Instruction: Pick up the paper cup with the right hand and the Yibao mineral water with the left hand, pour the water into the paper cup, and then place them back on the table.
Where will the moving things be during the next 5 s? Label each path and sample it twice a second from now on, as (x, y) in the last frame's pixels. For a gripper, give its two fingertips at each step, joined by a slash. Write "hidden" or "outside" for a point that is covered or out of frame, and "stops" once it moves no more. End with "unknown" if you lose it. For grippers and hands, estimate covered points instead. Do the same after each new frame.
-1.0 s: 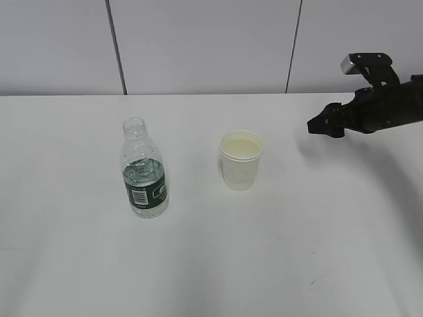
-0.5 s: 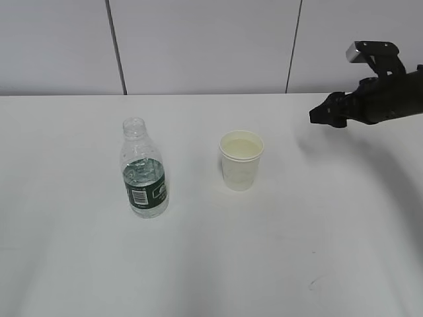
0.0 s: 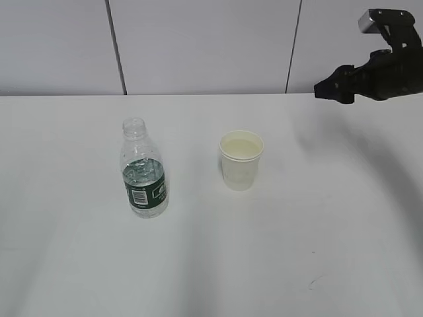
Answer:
robot's right gripper: (318, 92)/(343, 88) (341, 97)/(371, 91) (411, 146)/outside outside outside outside stops

